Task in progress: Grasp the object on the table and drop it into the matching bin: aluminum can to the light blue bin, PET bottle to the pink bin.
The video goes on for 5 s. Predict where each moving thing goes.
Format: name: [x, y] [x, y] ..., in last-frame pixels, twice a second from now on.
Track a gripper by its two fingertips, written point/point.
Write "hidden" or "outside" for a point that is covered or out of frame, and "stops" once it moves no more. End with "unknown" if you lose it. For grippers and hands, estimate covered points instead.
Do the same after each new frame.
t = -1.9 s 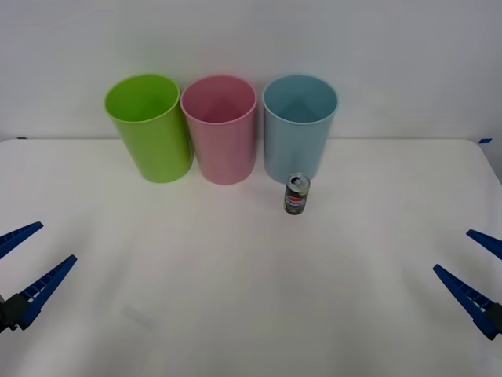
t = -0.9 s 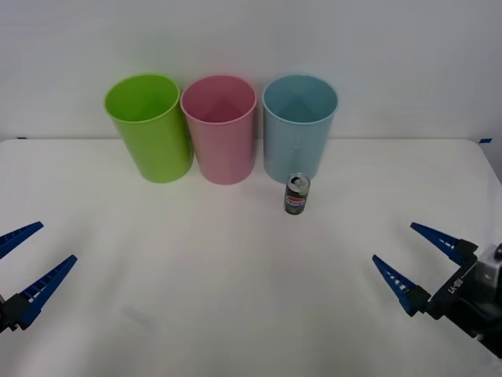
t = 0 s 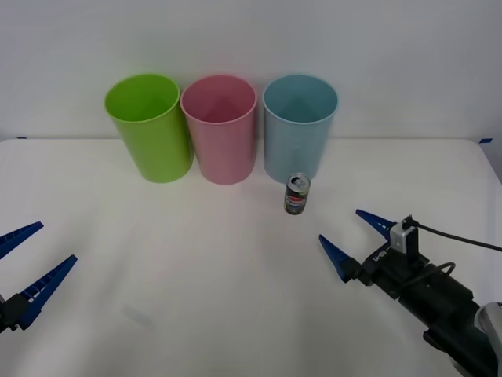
black Pepsi can: [296, 194] [296, 194] [296, 194] [296, 194] [296, 194] [295, 195] [294, 196] [301, 196] [308, 195] [316, 186] [326, 144]
right gripper: [320, 236]/[357, 211] [301, 227]/[339, 205] [285, 218]/[322, 198] [276, 209]/[313, 189] [267, 199]/[304, 180] [271, 195]/[300, 180] [276, 192]/[298, 181] [284, 191]/[306, 181] [292, 191]/[314, 181] [300, 182]/[322, 172] [309, 138]/[333, 130]

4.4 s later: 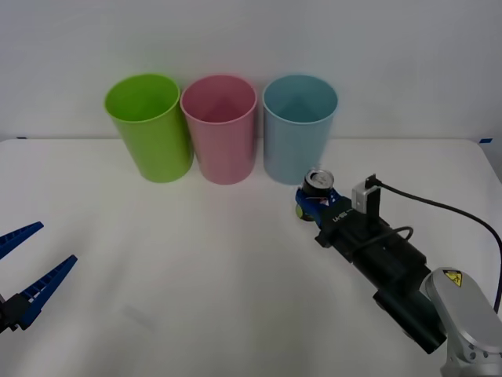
black Pepsi can: [314, 195] [324, 152] [334, 110] [334, 78] [324, 62] [311, 52] [309, 51] hidden hidden hidden hidden
right gripper: [298, 191]/[320, 181] [307, 147]/[331, 138] [316, 103]/[341, 96] [316, 71]/[342, 66] [307, 54]/[332, 51] [294, 45]/[317, 42] [293, 45]/[316, 42] [282, 46]/[324, 41] [290, 67]/[337, 56] [309, 104]/[355, 84] [335, 163]/[378, 134]

